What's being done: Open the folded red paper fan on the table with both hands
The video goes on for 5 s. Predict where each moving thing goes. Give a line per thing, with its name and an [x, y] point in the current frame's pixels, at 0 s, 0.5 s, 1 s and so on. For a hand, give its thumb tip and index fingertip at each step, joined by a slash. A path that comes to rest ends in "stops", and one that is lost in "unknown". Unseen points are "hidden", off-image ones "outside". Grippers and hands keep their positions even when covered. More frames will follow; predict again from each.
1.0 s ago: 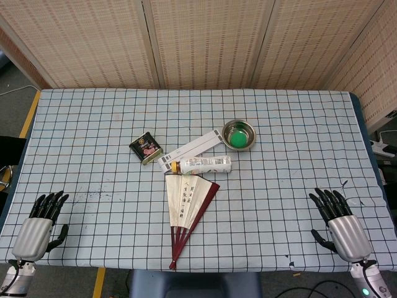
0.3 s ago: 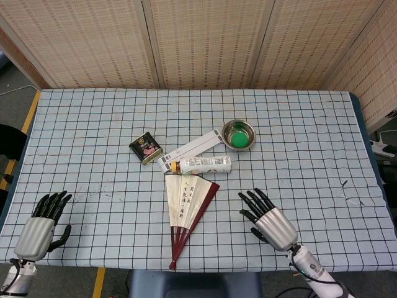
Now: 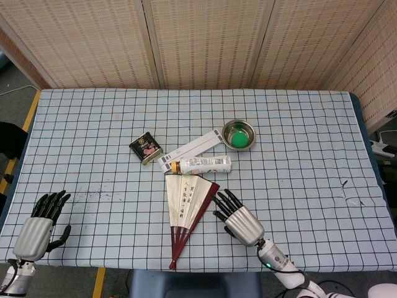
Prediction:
red paper folding fan: [187, 208] [187, 208] [187, 208] [183, 208] [173, 205] [159, 200] [146, 203] [152, 194] [163, 191] [167, 189] [173, 188]
white bottle with yellow cap: [202, 165] [202, 165] [202, 165] [202, 169] [203, 179] [203, 182] [203, 183] [203, 183] [203, 183] [203, 183] hidden
left robot hand: [69, 225]/[70, 194] [68, 225]/[69, 194] [65, 225]/[65, 194] [73, 225]/[73, 194] [98, 225]/[96, 193] [121, 220]/[126, 176] [143, 207]/[145, 191] [134, 203]/[137, 192] [124, 198]/[128, 185] [112, 199]/[118, 181] [111, 198]/[114, 184]
right robot hand: [225, 227]/[213, 212] [202, 224]/[192, 212] [193, 225]/[182, 212] [187, 222]/[177, 209] [176, 215]/[168, 200] [163, 211]/[157, 191] [156, 205]/[152, 186] [162, 203]/[159, 185] [174, 203]/[169, 186] [182, 205]/[176, 189] [195, 199]/[189, 184]

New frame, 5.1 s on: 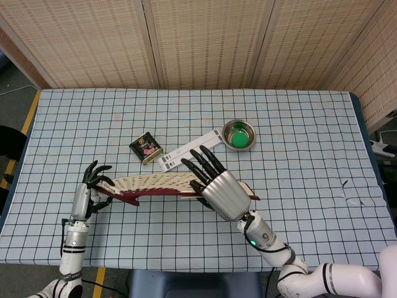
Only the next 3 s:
red paper folding fan: [174, 188] [177, 187] [182, 189] [187, 189] [192, 185] [201, 195] [214, 197]
left robot hand: [112, 197]/[114, 184] [112, 199]/[115, 185] [111, 203]/[108, 169] [110, 204]/[103, 165] [106, 200]/[96, 162] [104, 204]/[95, 170] [101, 213]/[95, 181]
right robot hand: [197, 198]/[190, 183] [202, 190]/[197, 176] [212, 195]/[205, 182] [220, 195]/[213, 183] [227, 192]/[219, 180] [234, 218]/[226, 208] [246, 225]/[230, 206]

